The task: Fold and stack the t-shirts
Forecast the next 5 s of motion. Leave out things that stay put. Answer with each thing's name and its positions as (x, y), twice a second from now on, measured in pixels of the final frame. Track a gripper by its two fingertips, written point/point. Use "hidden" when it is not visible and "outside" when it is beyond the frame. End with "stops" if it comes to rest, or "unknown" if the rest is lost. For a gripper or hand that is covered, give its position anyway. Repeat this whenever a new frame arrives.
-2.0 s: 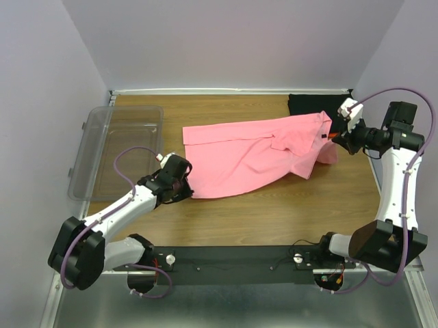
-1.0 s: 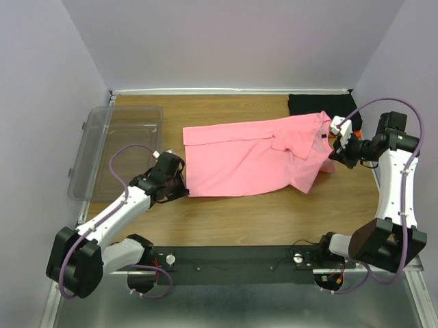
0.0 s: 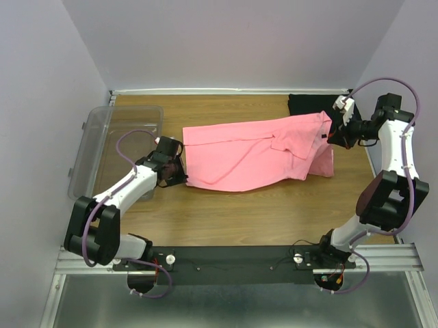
robot's left gripper: (186, 180)/(186, 180) (189, 178)/(189, 178) (190, 180)/(190, 180) (193, 178)/(193, 178) (188, 175)/(188, 175) (191, 170)/(191, 170) (189, 168)/(189, 168) (189, 165)/(189, 165) (189, 163)/(189, 163) (190, 159)/(190, 159) (190, 159)/(190, 159)
robot's right gripper: (327, 141)/(327, 141) (328, 132)/(328, 132) (329, 125)/(329, 125) (329, 123)/(329, 123) (328, 125)/(328, 125) (332, 121)/(332, 121) (333, 120)/(333, 120) (333, 121)/(333, 121) stops

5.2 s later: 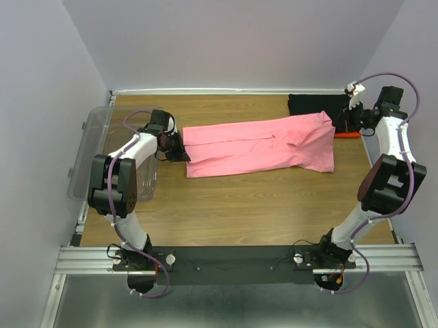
robot's left gripper: (190, 159)/(190, 159) (189, 159)/(189, 159) (186, 160)/(190, 158) (183, 146)/(188, 145) (182, 167)/(187, 166) (180, 161)/(185, 161) (179, 163)/(185, 163) (179, 163)/(185, 163) (180, 163)/(185, 163) (184, 166)/(189, 166) (196, 181)/(201, 180)
robot's right gripper: (332, 124)/(332, 124) (332, 125)/(332, 125) (332, 122)/(332, 122) (332, 121)/(332, 121) (325, 120)/(325, 120) (315, 117)/(315, 117) (304, 116)/(304, 116) (302, 115)/(302, 115) (301, 115)/(307, 111) (331, 148)/(340, 145) (326, 159)/(334, 157)

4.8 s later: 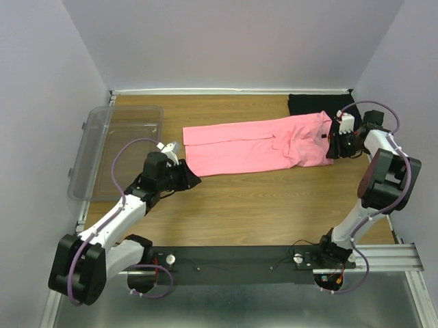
robot's left gripper: (195, 180)/(200, 179) (196, 182)/(201, 181) (195, 182)/(200, 181) (196, 178)/(201, 177) (195, 178)/(200, 177) (189, 165)/(197, 164) (178, 156)/(190, 156) stops
robot's right gripper: (326, 156)/(334, 155) (327, 159)/(331, 158) (330, 160)/(330, 160) (336, 163)/(336, 163) (338, 164)/(343, 163) (304, 145)/(313, 140) (279, 140)/(287, 136) (283, 143)/(291, 139) (288, 147)/(289, 147) (286, 143)/(291, 140) (292, 129)/(298, 126)

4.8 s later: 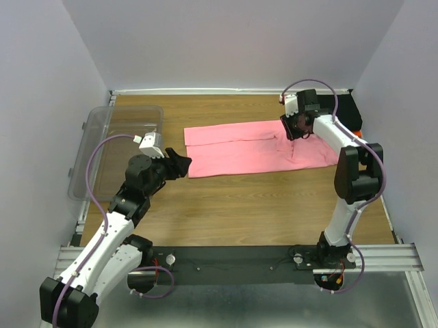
robot's right gripper: (288, 138)/(293, 135) (293, 130)/(300, 127) (299, 129)/(299, 129) (301, 126)/(301, 126) (308, 130)/(308, 130) (311, 151)/(312, 150) (302, 141)/(309, 138) (293, 140)/(298, 139) (294, 141)/(294, 141) (294, 136)/(294, 136) (292, 139)/(297, 138)

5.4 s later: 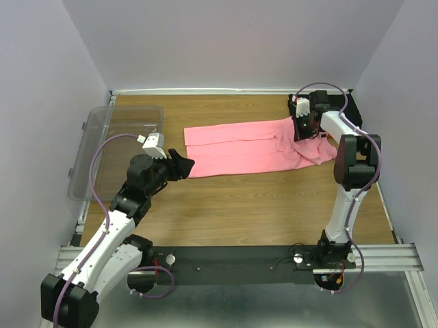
robot's right gripper: (295, 140)/(295, 140) (292, 139)/(299, 137) (293, 143)/(297, 142) (295, 140)/(295, 140) (290, 131)/(290, 131) (279, 130)/(279, 130) (273, 134)/(274, 133) (295, 133)/(301, 130) (307, 139)/(313, 138) (307, 140)/(310, 139) (307, 137)/(307, 137)

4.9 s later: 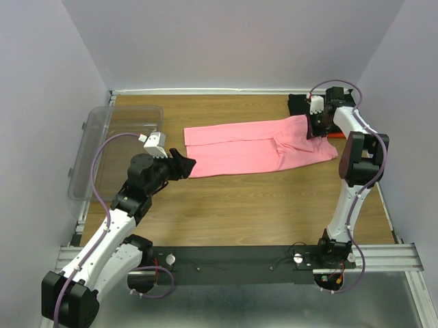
pink t-shirt: (261, 145) (261, 145) (261, 145) (261, 145) (261, 145) (261, 145) (261, 146) (261, 149) (258, 159) (253, 179) (248, 189)
robot's left gripper: (184, 160)/(195, 160) (184, 160)/(195, 160) (184, 161)/(196, 161) (184, 161)/(196, 161) (186, 166)/(197, 165) (151, 149)/(165, 147) (136, 161)/(150, 159) (137, 162)/(151, 160) (140, 161)/(154, 160) (149, 156)/(163, 155) (174, 140)/(188, 141)
robot's right gripper: (307, 138)/(307, 138) (303, 122)/(303, 122) (299, 118)/(299, 118) (291, 117)/(292, 116) (284, 125)/(292, 119) (216, 196)/(215, 183) (205, 178)/(206, 169) (205, 175)/(205, 175) (211, 204)/(211, 204) (206, 230)/(206, 230) (216, 237)/(209, 220)

